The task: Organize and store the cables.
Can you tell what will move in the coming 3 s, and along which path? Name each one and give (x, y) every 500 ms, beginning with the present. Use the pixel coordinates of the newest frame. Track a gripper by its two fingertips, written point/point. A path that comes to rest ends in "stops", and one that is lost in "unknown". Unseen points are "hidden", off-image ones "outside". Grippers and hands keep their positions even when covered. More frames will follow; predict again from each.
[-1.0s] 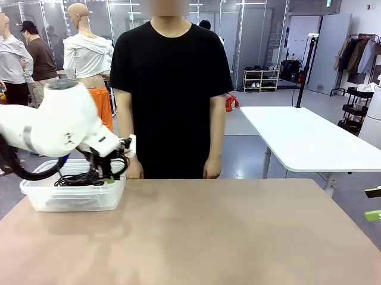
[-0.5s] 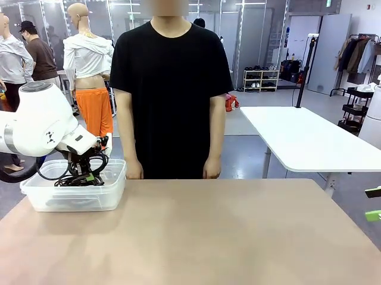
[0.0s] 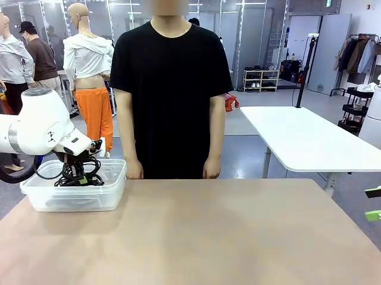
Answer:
coiled black cable: (82, 169) (85, 176) stops
robot's left gripper: (82, 184)/(82, 176) (78, 186)/(79, 172) (78, 185)/(77, 169) (78, 185)/(77, 169) (78, 186)/(77, 169) (78, 186)/(77, 169) (78, 173)/(75, 160)

